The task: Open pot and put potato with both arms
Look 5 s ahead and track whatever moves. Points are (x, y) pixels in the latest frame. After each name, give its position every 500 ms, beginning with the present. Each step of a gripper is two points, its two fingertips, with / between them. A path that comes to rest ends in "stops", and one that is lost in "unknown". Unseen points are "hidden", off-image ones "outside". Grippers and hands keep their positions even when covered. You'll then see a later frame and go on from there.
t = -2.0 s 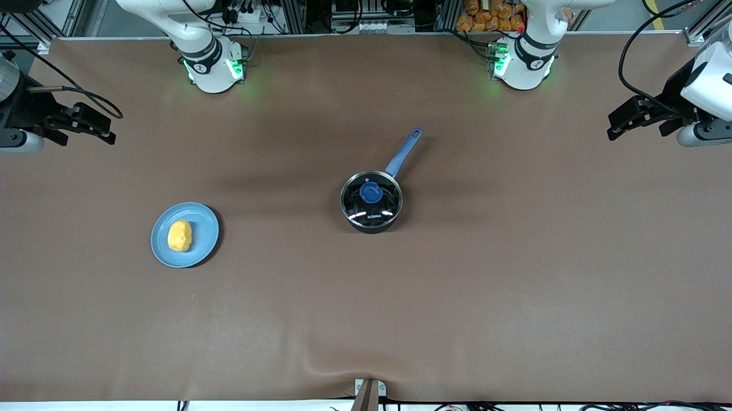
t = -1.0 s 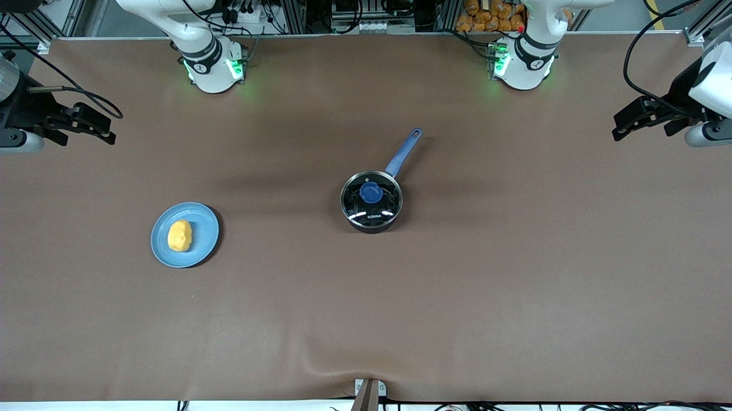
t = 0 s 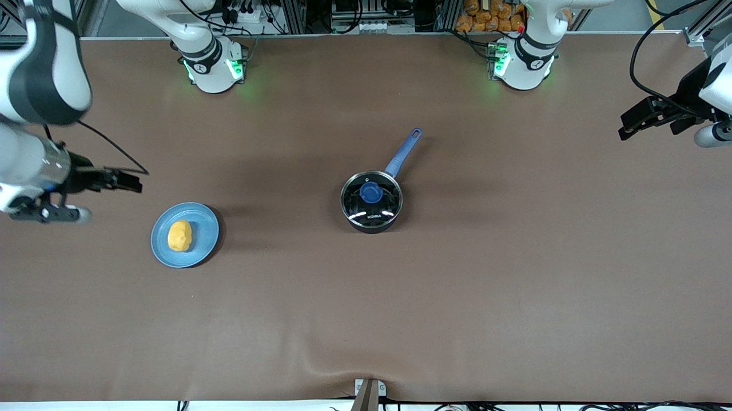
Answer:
yellow potato: (180, 236) (180, 236) (180, 236) (180, 236) (180, 236) (172, 233) (149, 220) (117, 189) (87, 160) (81, 156) (81, 156)
robot's left gripper: (623, 137)/(670, 131) (624, 137)/(671, 130) (624, 137)/(671, 130) (623, 136)/(670, 130) (622, 136)/(669, 130) (621, 137)/(668, 131) (616, 139)/(663, 133) (592, 144)/(639, 141) (522, 160)/(566, 160) (439, 185)/(479, 178) (389, 202)/(420, 185)
robot's right gripper: (102, 189)/(140, 190) (131, 218)/(164, 219) (152, 229)/(183, 229) (162, 238)/(191, 238) (171, 237)/(191, 237) (168, 234)/(185, 234) (145, 224)/(164, 223) (116, 188)/(137, 186) (83, 156)/(107, 154) stops

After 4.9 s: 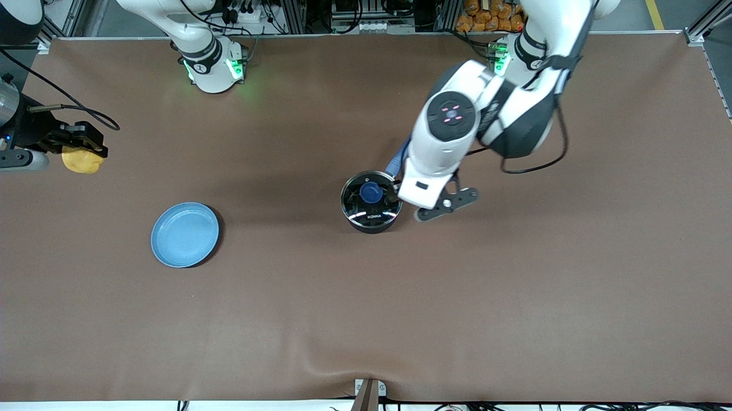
yellow potato: (81, 156) (81, 156) (81, 156) (81, 156) (81, 156) (81, 156) (81, 156) (88, 156) (126, 156) (227, 168) hidden
glass lid with blue knob: (372, 200) (372, 200) (372, 200) (372, 200) (372, 200) (372, 200) (372, 200) (377, 204) (395, 213) (453, 228) (516, 237)
robot's left gripper: (400, 198)/(434, 184) (364, 200)/(391, 182) (358, 200)/(384, 183) (356, 199)/(382, 180) (358, 200)/(383, 181) (360, 201)/(384, 182) (364, 199)/(380, 187) (367, 205)/(382, 192) (386, 212)/(403, 199) (449, 228)/(468, 215) (519, 240)/(540, 230)
robot's right gripper: (81, 155)/(105, 153) (81, 155)/(106, 153) (82, 155)/(106, 153) (82, 155)/(106, 153) (82, 155)/(106, 153) (82, 155)/(107, 153) (83, 155)/(107, 153) (83, 155)/(107, 153) (117, 152)/(142, 151) (226, 165)/(249, 166) (309, 190)/(329, 193)

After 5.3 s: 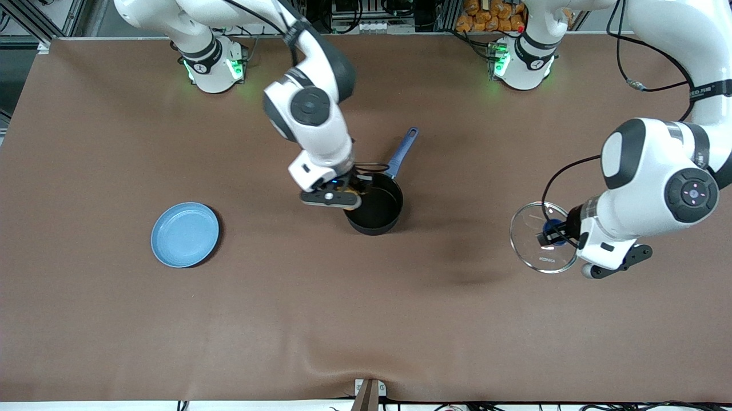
robot's left gripper: (543, 238)/(563, 229) (559, 242)/(578, 236) (550, 241)/(569, 237) (544, 239)/(563, 235) (540, 231)/(560, 229) (542, 227)/(561, 226) (539, 226)/(560, 224) (549, 230)/(581, 228) (577, 219)/(616, 215) (578, 182)/(619, 178) (585, 136)/(631, 132)
robot's right gripper: (341, 194)/(360, 195) (356, 197)/(374, 198) (363, 199)/(381, 200) (364, 202)/(381, 203) (360, 202)/(383, 204) (359, 197)/(382, 199) (307, 170)/(335, 172) (189, 139)/(234, 139) (100, 150)/(146, 149) (77, 150)/(123, 148) (69, 151)/(115, 150)

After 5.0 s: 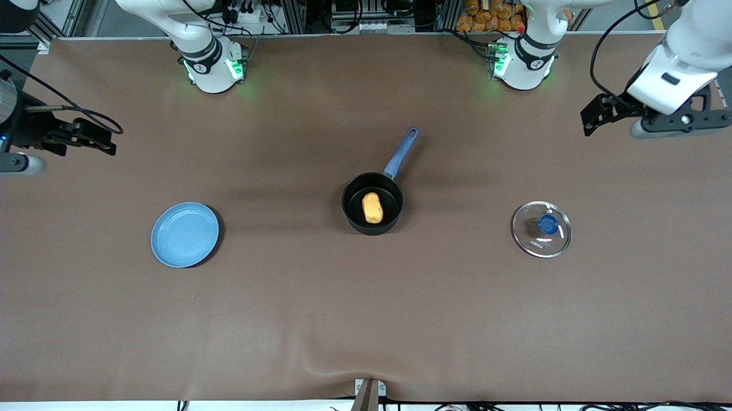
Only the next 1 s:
robot's left gripper: (587, 134)/(633, 130) (611, 109)/(662, 105) (627, 141)/(674, 136)

